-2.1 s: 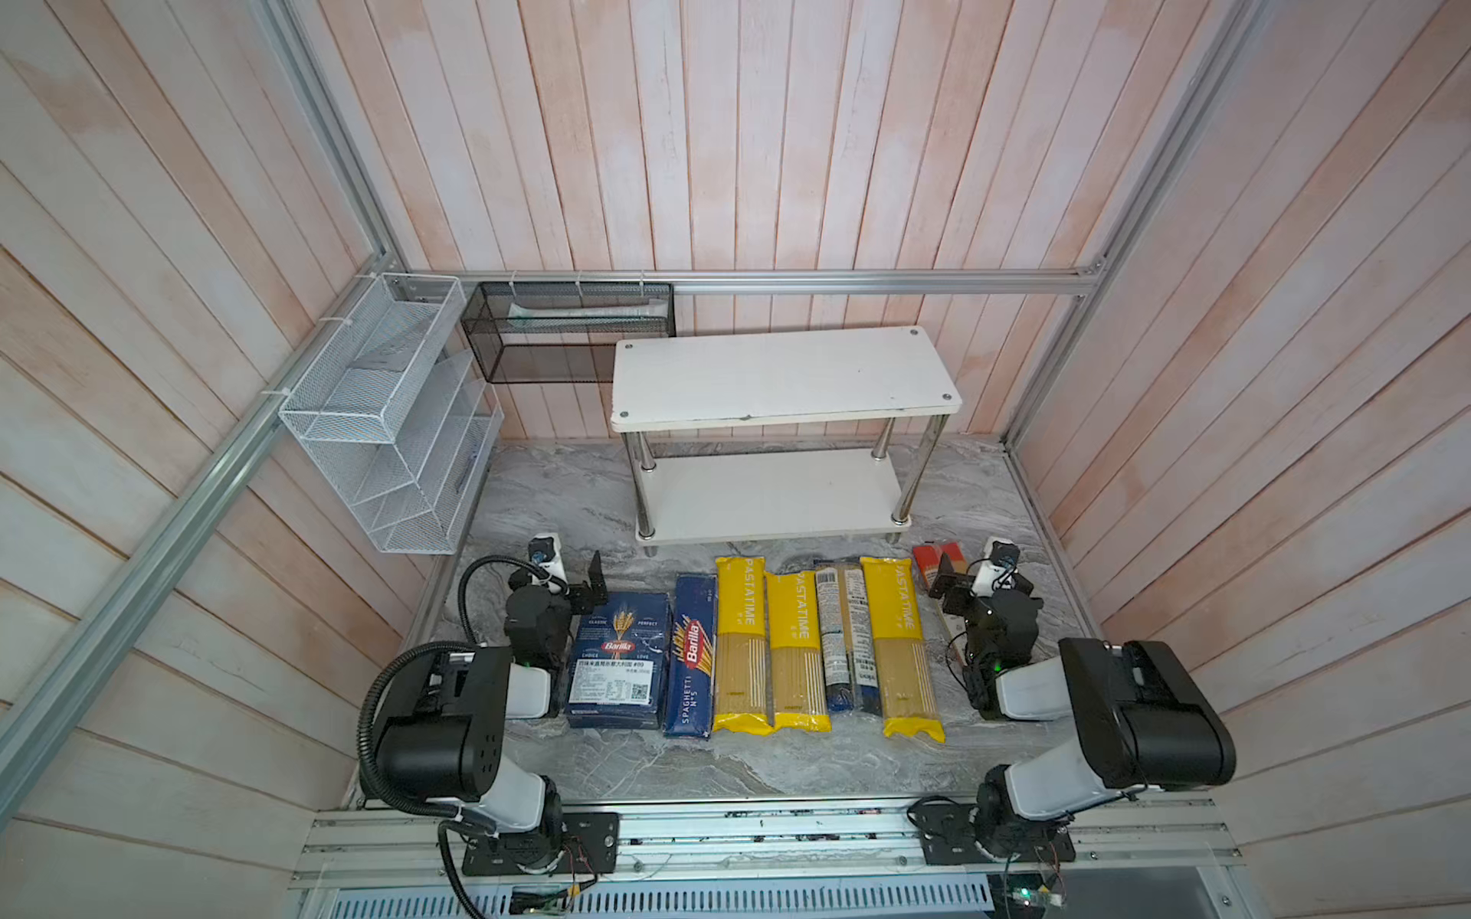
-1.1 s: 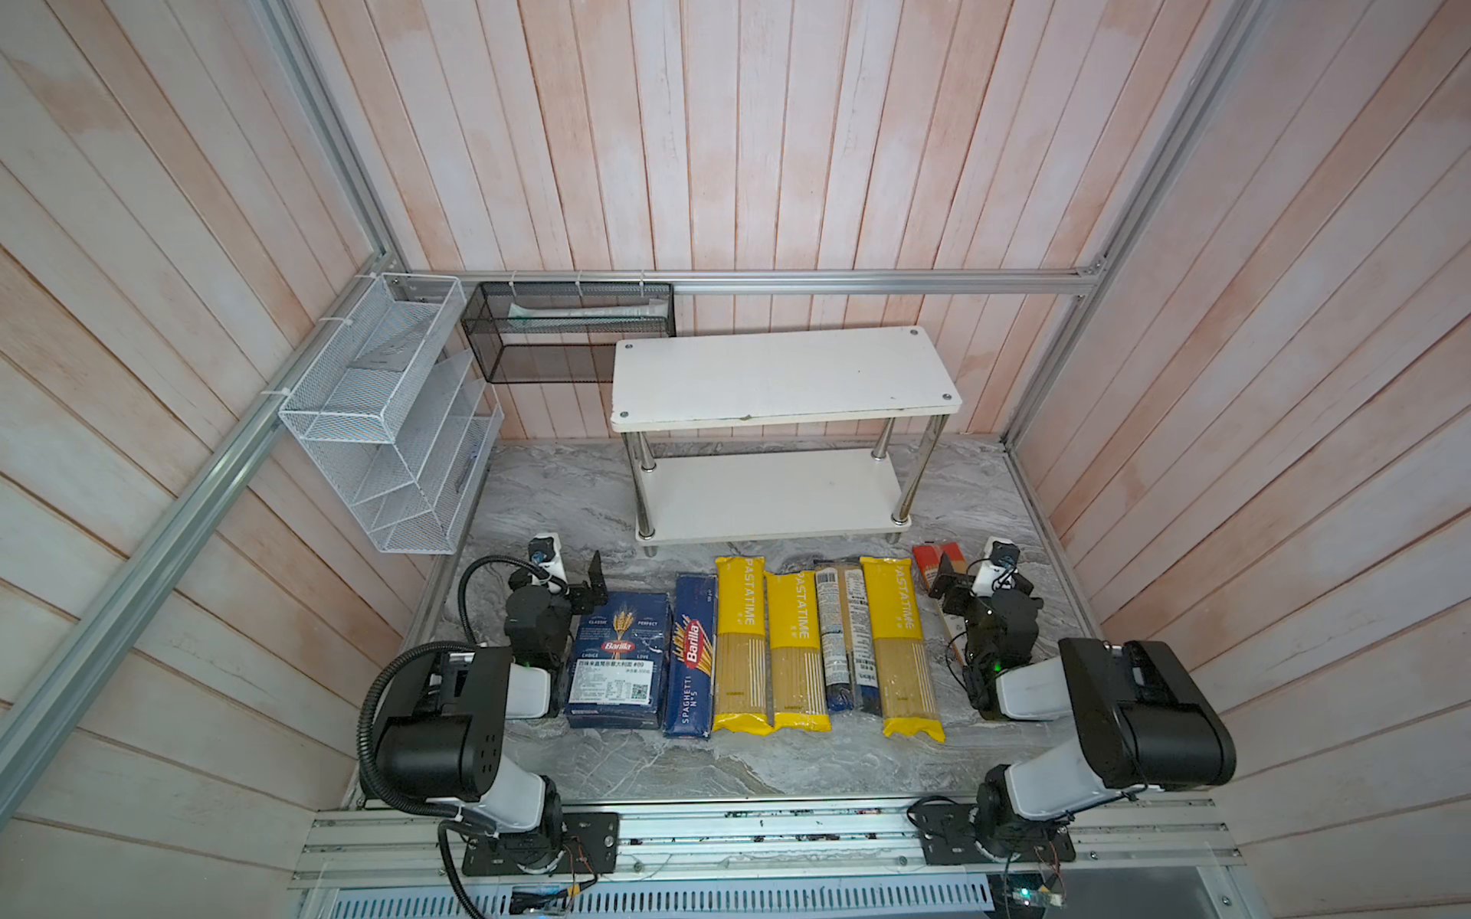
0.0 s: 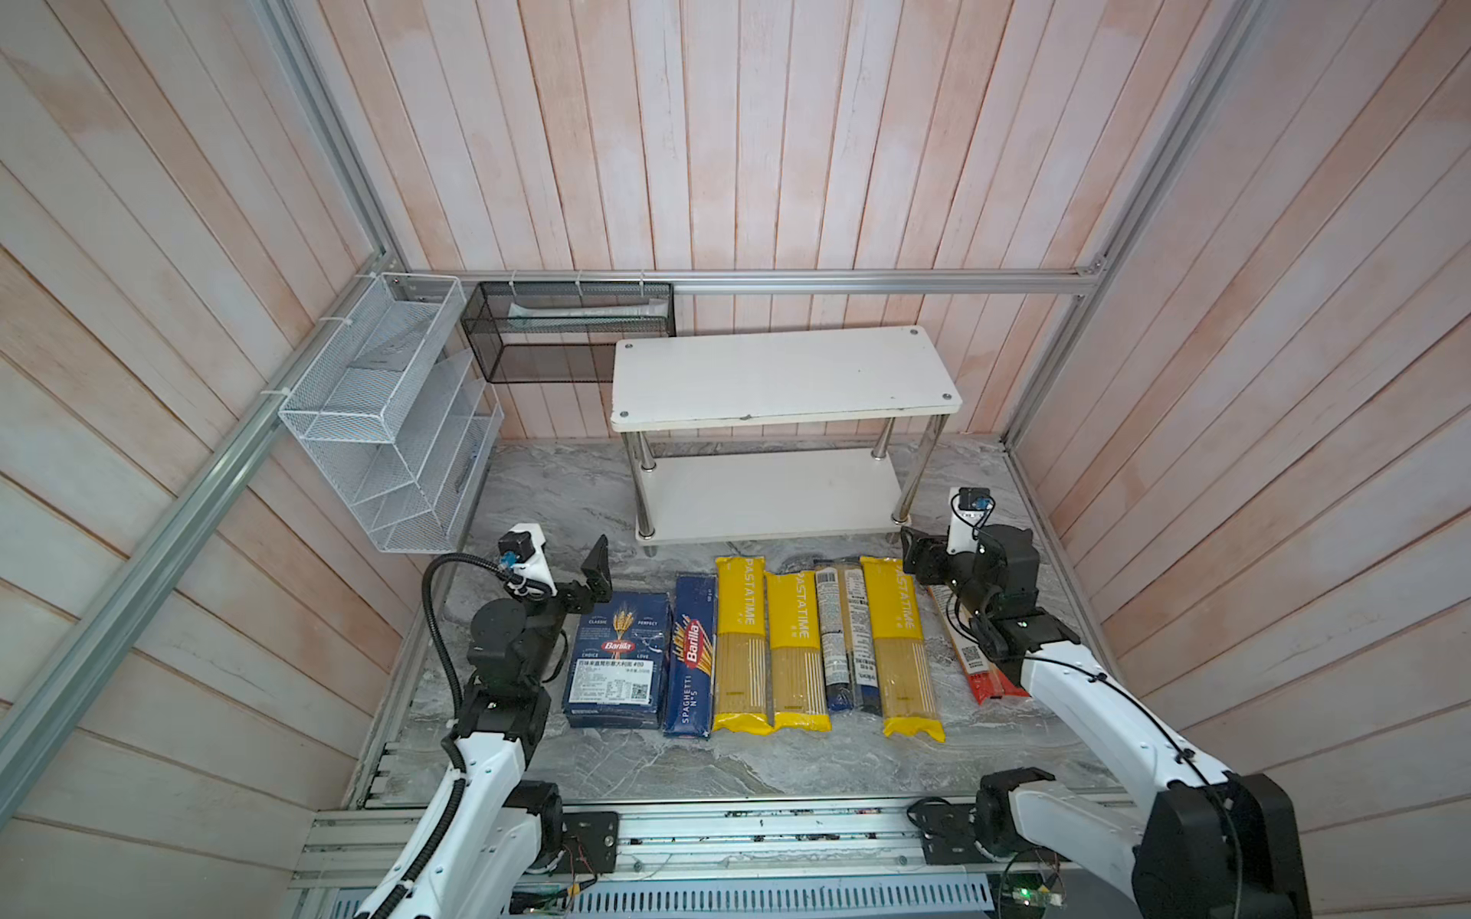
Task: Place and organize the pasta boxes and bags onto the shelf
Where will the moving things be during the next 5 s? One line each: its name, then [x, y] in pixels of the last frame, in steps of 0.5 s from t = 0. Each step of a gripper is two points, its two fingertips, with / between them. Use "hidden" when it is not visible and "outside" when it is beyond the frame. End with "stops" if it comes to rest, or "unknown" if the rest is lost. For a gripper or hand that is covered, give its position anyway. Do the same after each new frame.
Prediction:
robot's left gripper: [545, 538]/[605, 539] [596, 556]/[650, 567] [605, 576]/[657, 589] stops
robot's right gripper: [903, 530]/[946, 531] [894, 570]/[939, 574] [893, 604]/[939, 612] [885, 625]/[929, 633] [881, 633]/[928, 640] [878, 633]/[926, 640] [875, 635]/[923, 642] [880, 631]/[927, 639] [879, 630]/[926, 639] [881, 627]/[922, 635] [888, 628]/[915, 633]

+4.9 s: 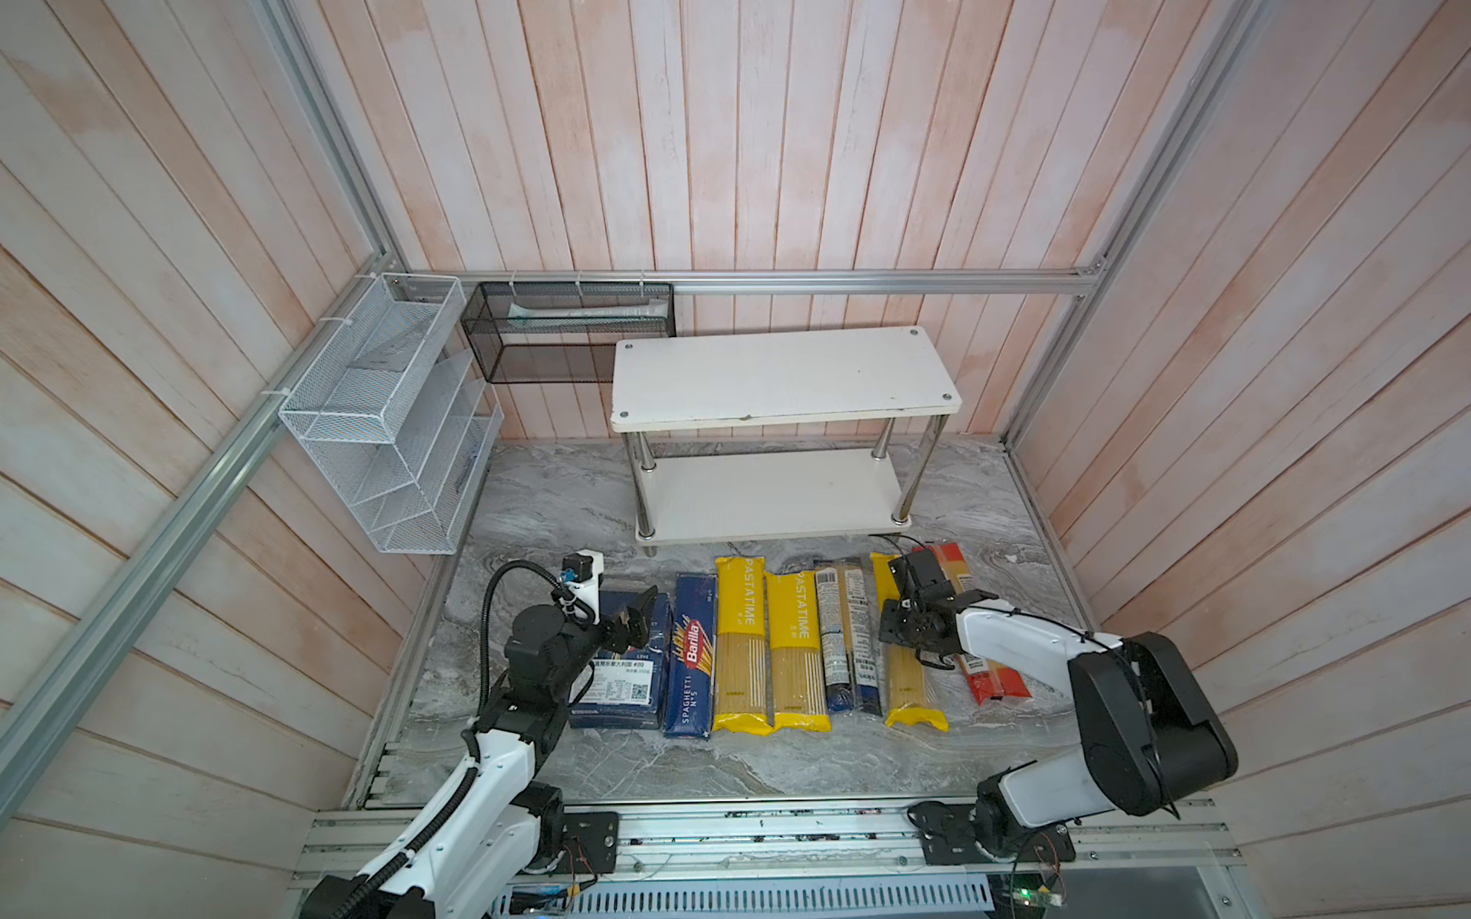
yellow spaghetti bag: [906, 641] [906, 639] [904, 643] [896, 643] [896, 638] [899, 620] [906, 584] [917, 566] [935, 519] [945, 451] [944, 393]
robot's right gripper: [887, 628]/[916, 633] [893, 628]/[912, 632] [893, 634]/[905, 636] [882, 627]/[893, 628] [883, 617]/[893, 620] [886, 601]/[897, 604] [893, 562]/[904, 564] [903, 547]/[915, 548] [919, 501]/[932, 502] [934, 437]/[946, 439] [929, 375]/[940, 377]

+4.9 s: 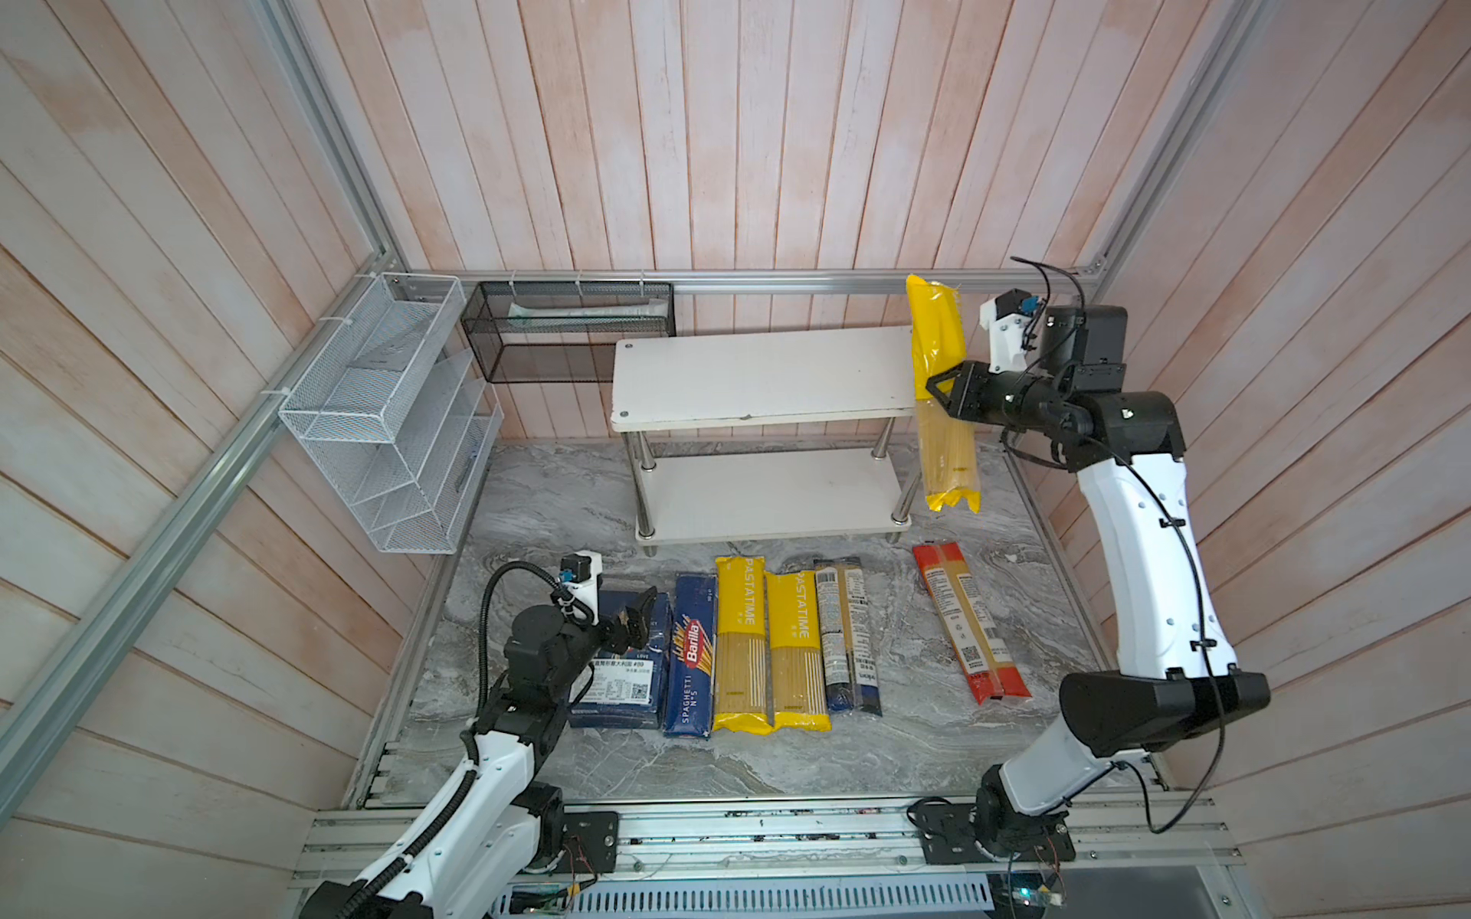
yellow spaghetti bag: [945, 395] [938, 375] [928, 356] [922, 352] [920, 357] [908, 371] stops
robot's right gripper: [928, 382]/[940, 384] [926, 354]/[936, 356] [916, 345]/[924, 348] [909, 341]/[918, 345] [909, 338]/[920, 344] [911, 323]/[925, 330] [929, 319]/[945, 323] [933, 418]/[952, 418] [931, 460]/[950, 460] [916, 448]/[937, 449] [907, 445]/[929, 447]

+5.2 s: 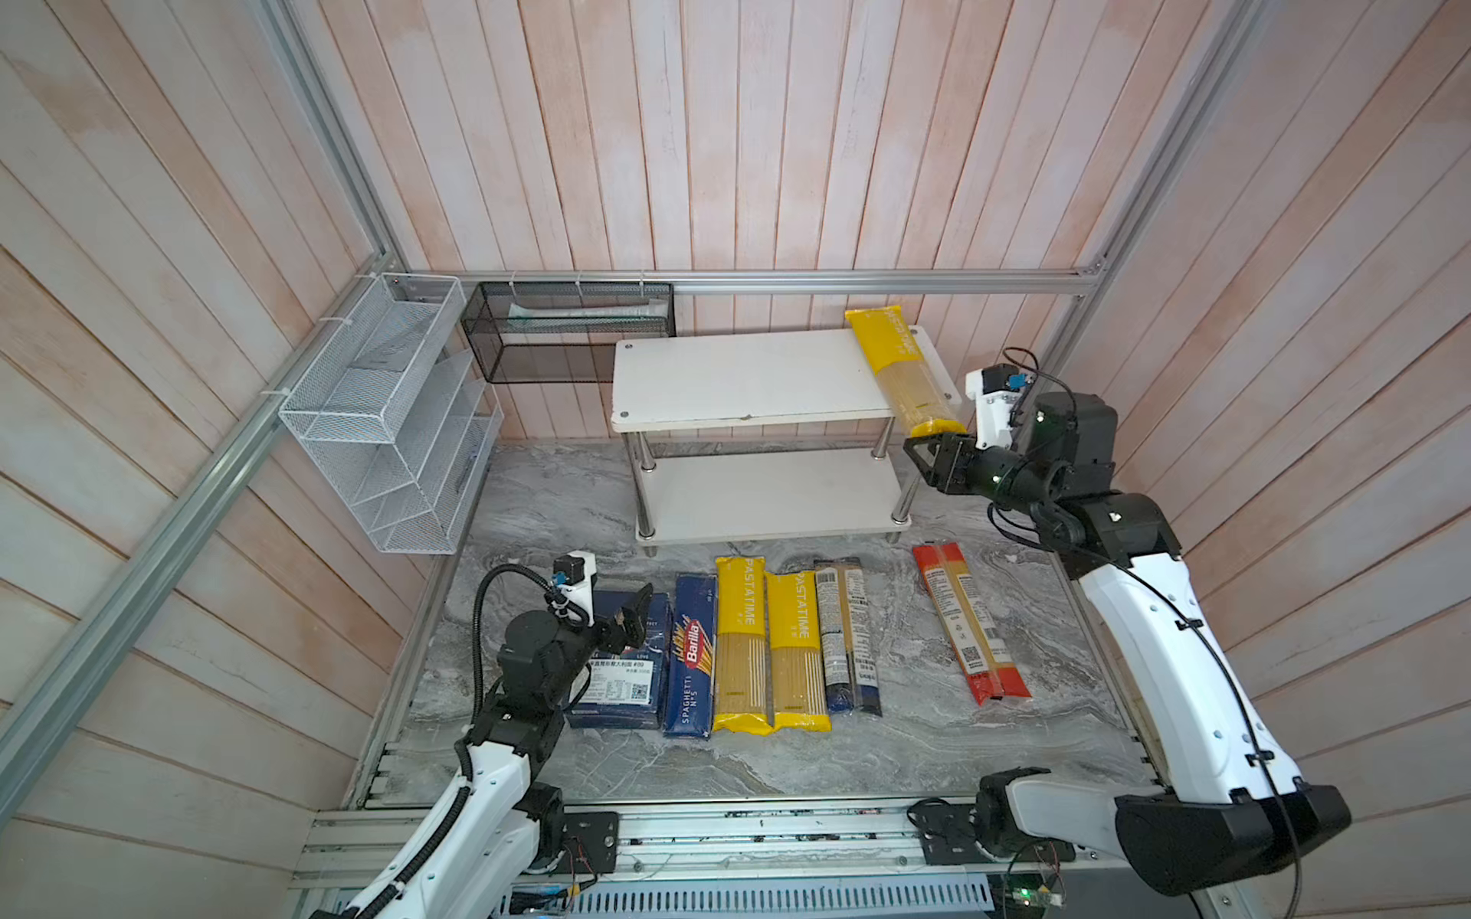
red spaghetti bag: [970, 620] [970, 620] [970, 620] [970, 620] [970, 620] [970, 620] [970, 620] [970, 620] [963, 622] [943, 628] [935, 632]
robot's right gripper: [905, 443]/[927, 445] [894, 440]/[914, 442] [907, 475]/[929, 478] [918, 538]/[942, 544] [946, 574]/[995, 596] [946, 579]/[997, 603] [953, 585]/[1002, 609] [943, 583]/[988, 605] [935, 581]/[977, 602] [922, 595]/[960, 614] [917, 603]/[963, 621]

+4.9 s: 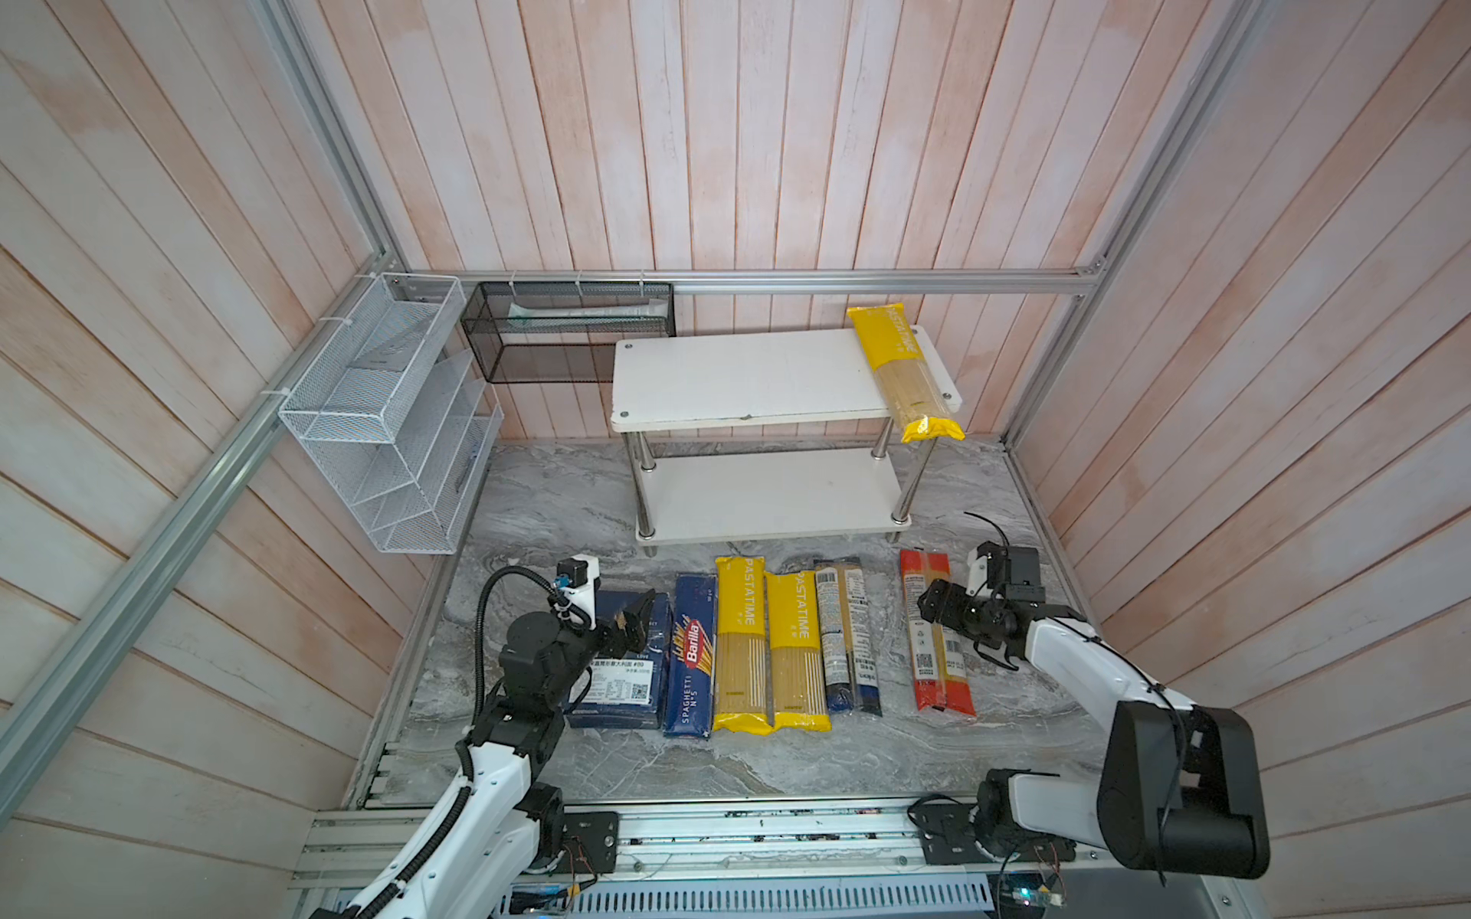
red spaghetti bag: [935, 632] [935, 632] [935, 632] [935, 632] [935, 632] [933, 632] [931, 635] [927, 635] [924, 630] [915, 606] [876, 596]
robot's right gripper: [920, 602]/[962, 620] [918, 611]/[970, 629] [909, 619]/[962, 635] [907, 616]/[960, 628] [908, 612]/[953, 621] [912, 613]/[947, 622] [915, 618]/[940, 625] [917, 621]/[932, 626] [912, 613]/[924, 617] [902, 585]/[913, 588] [861, 574]/[871, 574]

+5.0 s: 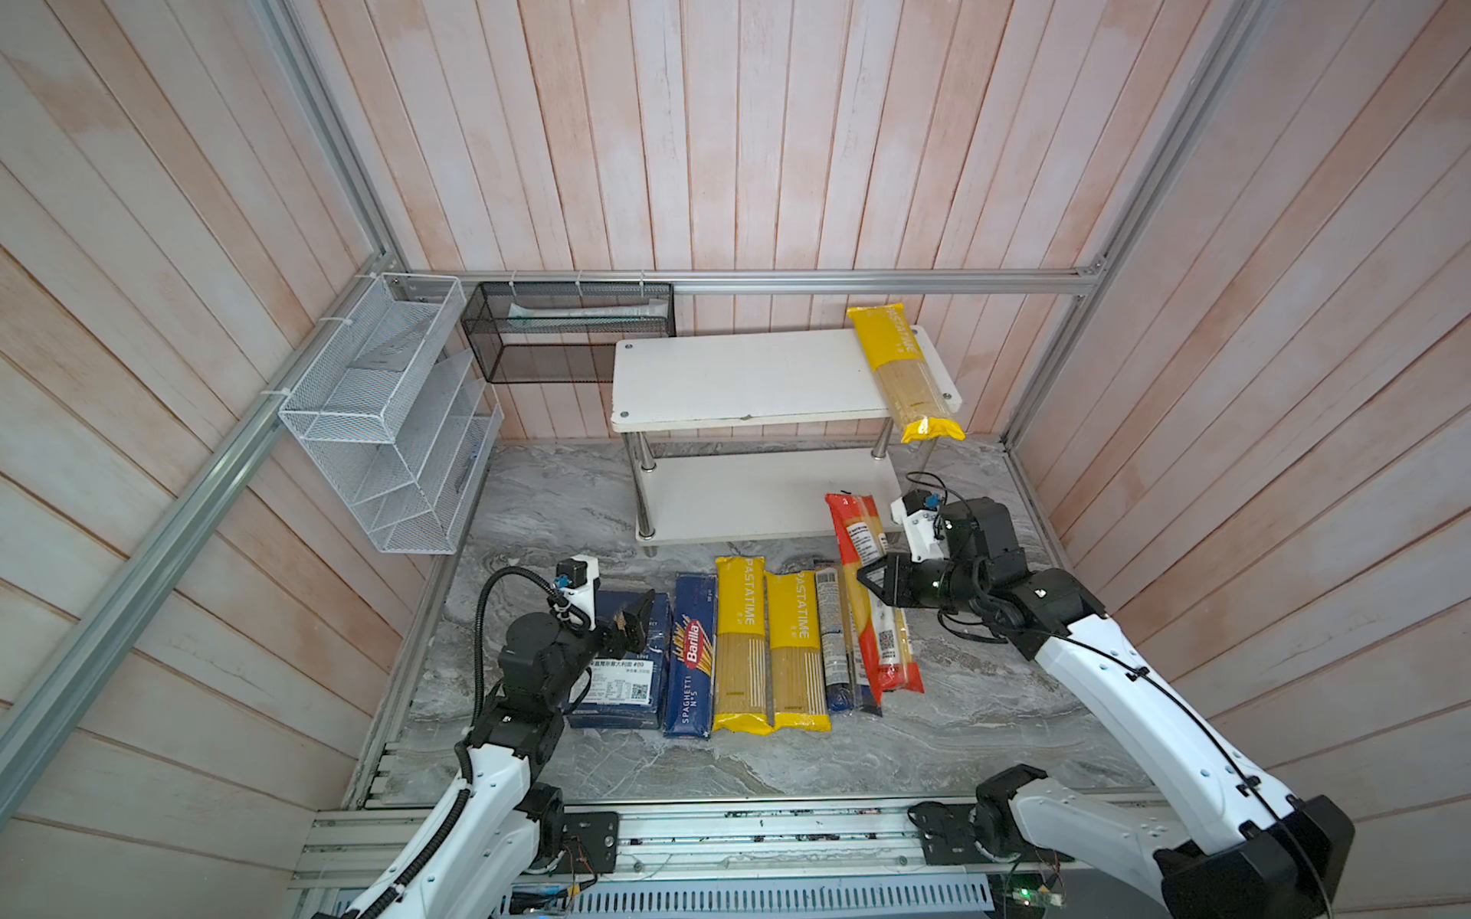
red spaghetti bag: [873, 595] [869, 567] [858, 535] [845, 467] [853, 411] [853, 397] [857, 374] [852, 365] [847, 376] [840, 388] [839, 391]
robot's right gripper: [859, 574]/[870, 574] [852, 546]/[863, 546] [842, 515]/[853, 515] [831, 449]/[843, 448] [835, 396]/[846, 396] [836, 383]/[846, 384] [841, 358]/[851, 360] [836, 350]/[845, 352] [834, 349]/[847, 352] [836, 331]/[851, 334] [859, 388]/[877, 384]

